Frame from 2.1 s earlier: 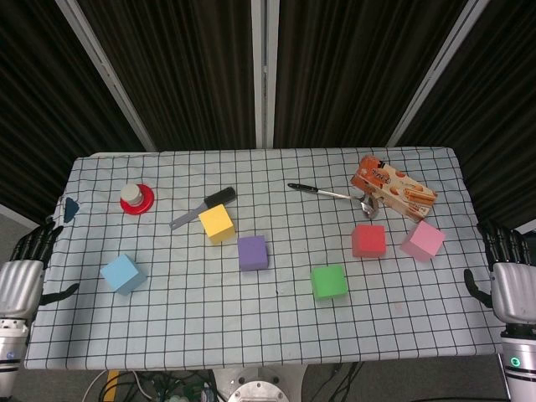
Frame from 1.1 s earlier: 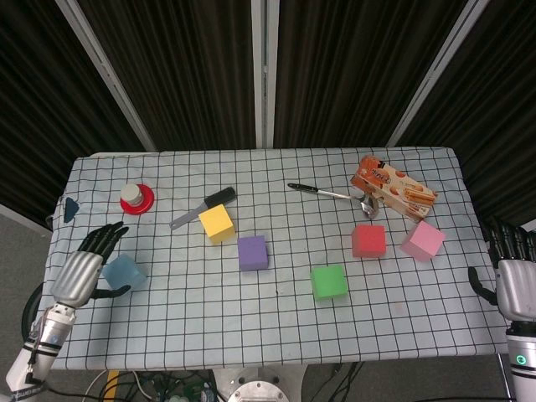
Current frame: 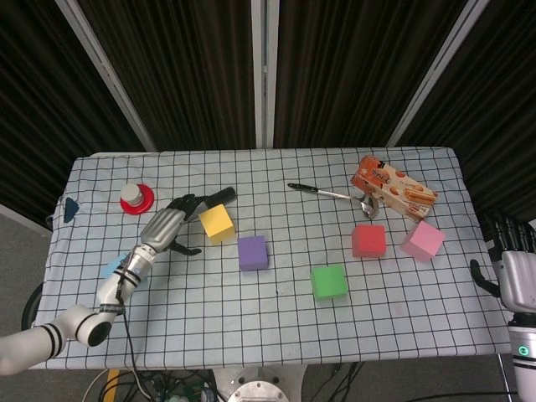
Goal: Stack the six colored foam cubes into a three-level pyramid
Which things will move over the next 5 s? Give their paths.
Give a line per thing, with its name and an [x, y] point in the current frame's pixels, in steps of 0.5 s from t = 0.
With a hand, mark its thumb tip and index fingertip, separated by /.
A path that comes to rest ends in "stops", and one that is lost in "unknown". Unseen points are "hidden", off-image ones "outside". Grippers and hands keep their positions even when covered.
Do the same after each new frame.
yellow foam cube: [217, 224] [217, 224] [217, 224] [207, 220] [200, 229] [205, 251] [215, 257] [221, 257] [223, 256] stops
left robot hand: [201, 250]/[207, 198] [217, 243]/[220, 191] [219, 237]/[216, 185] [209, 233]/[204, 182] [202, 244]/[199, 191] [204, 267]/[209, 212] [213, 273]/[224, 220] [219, 273]/[232, 221] [221, 271]/[234, 219] stops
right robot hand: [472, 260]/[487, 216] [479, 260]/[498, 214] [480, 261]/[499, 216] [483, 261]/[503, 216] [482, 259]/[500, 213] [475, 257]/[491, 212] [477, 258]/[493, 212] [480, 259]/[496, 214] stops

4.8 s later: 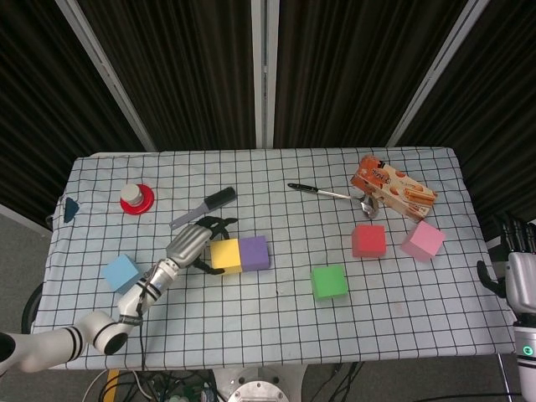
green foam cube: [329, 282] [329, 282] [329, 282] [329, 282] [329, 282] [329, 282] [329, 278] [328, 262] [307, 244] [292, 246] [287, 250]
left robot hand: [224, 271]/[238, 219] [225, 271]/[238, 221] [225, 273]/[238, 221] [209, 272]/[221, 219] [163, 269]/[162, 215] [118, 260]/[103, 210] [111, 263]/[95, 214] [107, 265]/[91, 218] [106, 269]/[90, 220] [108, 271]/[93, 224] [109, 271]/[94, 224]
right robot hand: [480, 261]/[496, 216] [481, 263]/[497, 218] [481, 263]/[497, 218] [470, 265]/[481, 218] [424, 279]/[420, 226] [365, 292]/[342, 242] [340, 296]/[316, 251] [336, 276]/[315, 232] [313, 257]/[293, 214] [299, 258]/[277, 216] [294, 262]/[272, 220]

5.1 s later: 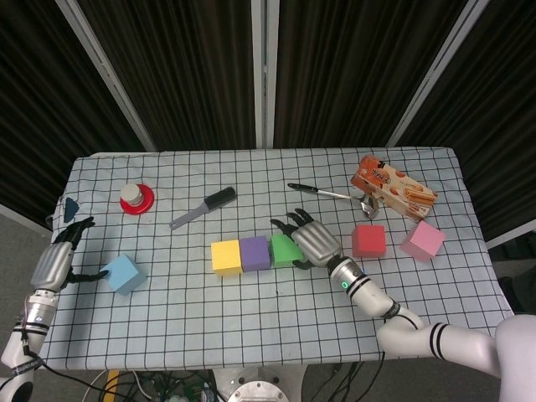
left robot hand: [109, 271]/[95, 224] [107, 272]/[93, 224] [109, 272]/[95, 224] [110, 272]/[96, 224] [111, 273]/[97, 224] [111, 274]/[97, 226] [111, 274]/[97, 226] [111, 272]/[98, 224] [119, 275]/[108, 226] [124, 277]/[114, 227] [126, 278]/[116, 228]
right robot hand: [293, 262]/[271, 220] [290, 261]/[268, 220] [289, 261]/[266, 220] [289, 261]/[266, 220] [287, 262]/[265, 221] [287, 262]/[264, 221] [288, 265]/[264, 223] [296, 252]/[272, 206] [354, 237]/[343, 182] [372, 251]/[363, 199] [374, 256]/[364, 208]

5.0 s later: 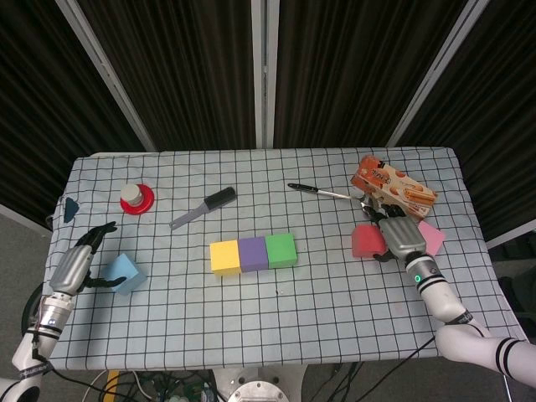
red foam cube: [368, 241] [360, 230] [312, 232] [283, 239] [273, 240] [271, 242] [269, 244] stops
right robot hand: [374, 255]/[363, 208] [366, 243]/[356, 193] [321, 245]/[301, 193] [291, 250]/[267, 202] [280, 250]/[255, 203] [277, 255]/[255, 206] [275, 256]/[252, 208] stops

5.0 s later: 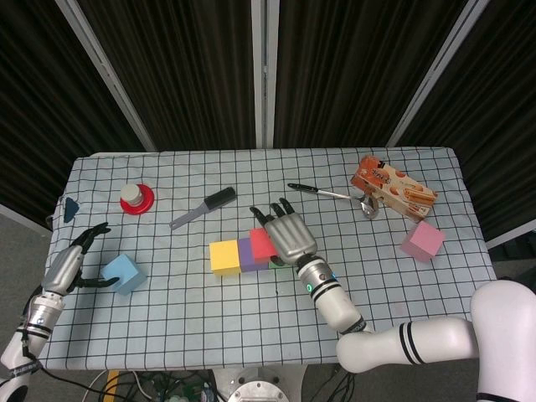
light blue foam cube: [123, 275] [123, 275] [123, 275] [123, 275] [123, 275] [124, 274] [129, 268] [162, 247] [197, 242] [213, 246] [222, 248]
left robot hand: [119, 278]/[111, 229] [119, 279]/[110, 230] [121, 280]/[112, 231] [141, 287]/[137, 238] [128, 288]/[116, 242] [126, 287]/[111, 234] [131, 281]/[112, 226] [158, 265]/[154, 203] [191, 258]/[198, 196] [209, 261]/[215, 201] [219, 263]/[226, 204]
right robot hand: [271, 257]/[250, 208] [271, 257]/[250, 208] [274, 262]/[251, 210] [286, 240]/[271, 181] [319, 227]/[314, 162] [332, 226]/[328, 162] [339, 220]/[341, 155] [357, 213]/[369, 147] [372, 211]/[389, 146] [379, 213]/[397, 148] [385, 215]/[403, 149]

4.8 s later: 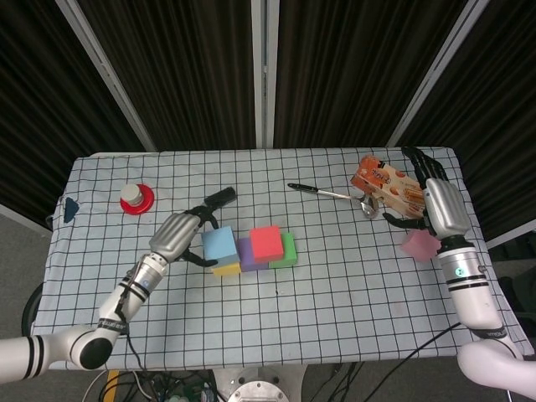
light blue foam cube: [220, 247] [225, 249] [230, 250] [233, 250] [234, 249] stops
left robot hand: [217, 262]/[223, 203] [222, 264]/[231, 205] [227, 265]/[238, 207] [229, 265]/[242, 206] [231, 264]/[244, 206] [232, 261]/[245, 203] [233, 263]/[246, 205] stops
right robot hand: [384, 214]/[402, 149] [387, 215]/[406, 150] [390, 216]/[409, 151] [391, 218]/[410, 153] [392, 218]/[413, 155] [394, 218]/[415, 155] stops

